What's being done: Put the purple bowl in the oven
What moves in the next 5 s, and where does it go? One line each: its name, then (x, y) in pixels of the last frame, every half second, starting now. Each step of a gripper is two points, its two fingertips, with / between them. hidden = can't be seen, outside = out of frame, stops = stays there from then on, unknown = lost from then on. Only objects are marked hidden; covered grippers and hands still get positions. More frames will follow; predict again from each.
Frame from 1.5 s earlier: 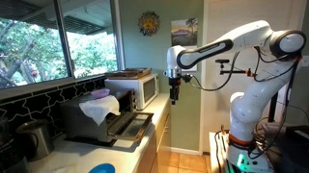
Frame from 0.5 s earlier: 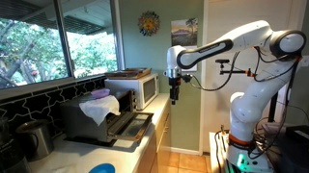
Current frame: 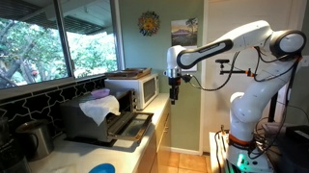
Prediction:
gripper: (176, 100)/(173, 104) (158, 85)/(154, 88) (143, 68)/(137, 69) (142, 68)/(136, 69) (135, 68)/(128, 68) (130, 68)/(123, 68) (126, 74)/(118, 74) (120, 82)/(111, 82) (121, 85)/(112, 85) (120, 83)/(111, 82) (115, 86)/(106, 84)

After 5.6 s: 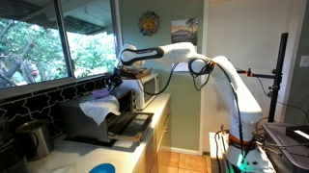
purple bowl: (100, 93) (101, 92) (97, 88) (100, 85) (108, 86) (116, 88) (125, 92) (133, 97) (135, 99) (133, 101) (129, 102)
gripper: (112, 91)/(108, 91) (110, 90)/(109, 90) (105, 86)/(104, 86) (107, 86)/(107, 86) (122, 86)/(121, 86) (125, 87)/(124, 87) (134, 91)/(133, 91) (147, 100)/(147, 100) (146, 101)/(145, 101) (141, 102)/(141, 101) (137, 102)/(136, 102)

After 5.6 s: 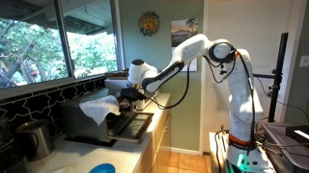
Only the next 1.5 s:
gripper: (131, 103)/(130, 103) (127, 103)/(126, 103) (133, 104)/(126, 102) (134, 102)/(122, 99)

